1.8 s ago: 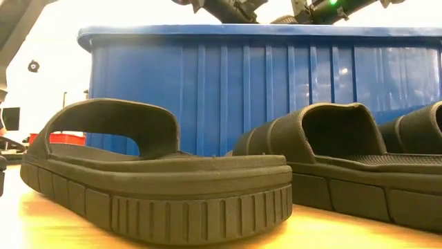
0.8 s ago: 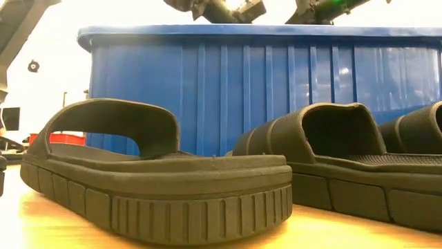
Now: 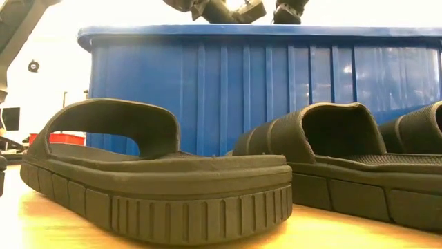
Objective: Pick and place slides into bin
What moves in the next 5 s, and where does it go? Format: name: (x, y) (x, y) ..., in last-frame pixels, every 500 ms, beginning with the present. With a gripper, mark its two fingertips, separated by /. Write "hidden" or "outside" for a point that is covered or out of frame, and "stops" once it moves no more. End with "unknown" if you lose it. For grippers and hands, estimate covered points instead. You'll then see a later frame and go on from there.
left gripper: (254, 80)/(272, 76) (254, 79)/(272, 75) (253, 78)/(273, 73) (250, 77)/(275, 71) (242, 75)/(270, 69) outside outside outside outside outside outside
right gripper: (272, 75)/(293, 77) (271, 72)/(291, 75) (270, 70)/(291, 73) (269, 69)/(290, 72) (270, 74)/(291, 77) (274, 82)/(295, 85) (280, 90)/(300, 93) (287, 105)/(307, 108) (289, 106)/(309, 109) (285, 93)/(308, 96) (282, 65)/(308, 69)

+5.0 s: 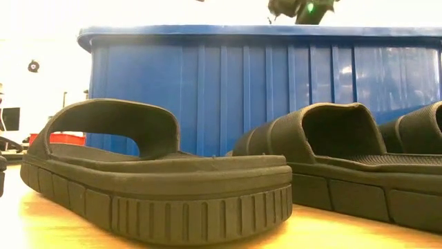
right gripper: (282, 65)/(308, 69) (276, 27)/(311, 34) (274, 3)/(312, 13) (278, 17)/(318, 28) (281, 27)/(322, 38) (282, 29)/(323, 40) (282, 29)/(323, 40) (282, 29)/(323, 40) (282, 29)/(323, 40) (283, 28)/(323, 39) (297, 14)/(333, 24)

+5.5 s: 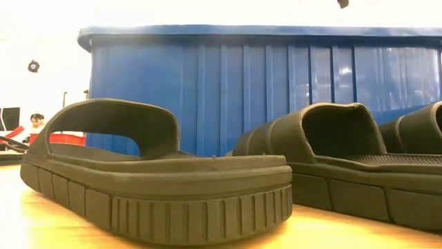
left gripper: outside outside (247, 59)/(261, 55) (262, 80)/(276, 77) (276, 93)/(290, 90) (278, 103)/(292, 99) (279, 112)/(293, 109) (277, 120)/(291, 116) (273, 124)/(293, 120) (269, 126)/(292, 122) (264, 127)/(291, 124)

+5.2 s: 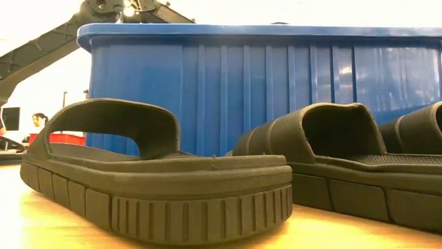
left gripper: (262, 128)/(290, 124) (270, 79)/(295, 77) (277, 29)/(299, 29) outside outside outside outside outside outside outside outside

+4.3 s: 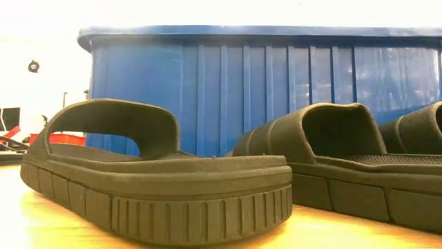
black slide sandal: (156, 174) (156, 174) (156, 174) (156, 174) (156, 174) (155, 173) (154, 172) (153, 171) (154, 174) (151, 169) (141, 163)
left gripper: outside outside outside outside outside outside outside (106, 109)/(157, 98) (95, 100)/(135, 95) (83, 120)/(117, 128) (73, 125)/(99, 134)

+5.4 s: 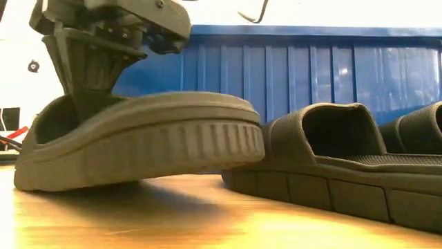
black slide sandal: (135, 141) (131, 59) hidden (276, 1) (256, 15) (254, 33) hidden hidden hidden hidden hidden
left gripper: (79, 120)/(92, 131) (110, 73)/(123, 80) outside outside outside (247, 45)/(261, 43) (248, 80)/(262, 77) (247, 106)/(261, 103) (244, 118)/(257, 115) (239, 126)/(254, 123) (236, 130)/(253, 127)

